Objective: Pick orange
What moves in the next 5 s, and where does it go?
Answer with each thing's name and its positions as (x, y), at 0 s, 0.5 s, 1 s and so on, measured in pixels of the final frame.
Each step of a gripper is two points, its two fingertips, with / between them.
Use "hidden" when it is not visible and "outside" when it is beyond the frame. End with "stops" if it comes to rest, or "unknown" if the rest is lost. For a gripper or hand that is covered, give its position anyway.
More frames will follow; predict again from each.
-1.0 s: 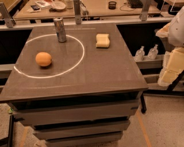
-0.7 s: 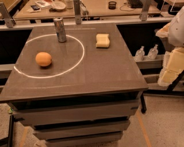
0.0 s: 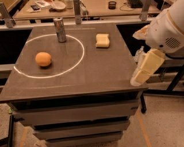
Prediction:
robot gripper: (134, 83)/(134, 36) (111, 78)/(115, 32) (88, 73)/(96, 29) (87, 73)/(96, 29) (79, 72)/(87, 32) (69, 71)/(75, 34) (60, 70)/(63, 36) (54, 70)/(55, 37) (48, 70)/(49, 38) (45, 71)/(46, 41) (43, 71)/(44, 44)

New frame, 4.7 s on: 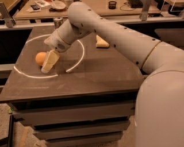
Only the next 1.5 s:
robot gripper: (44, 71)/(45, 42) (43, 71)/(44, 46) (42, 67)/(42, 51) (43, 64)/(43, 49)

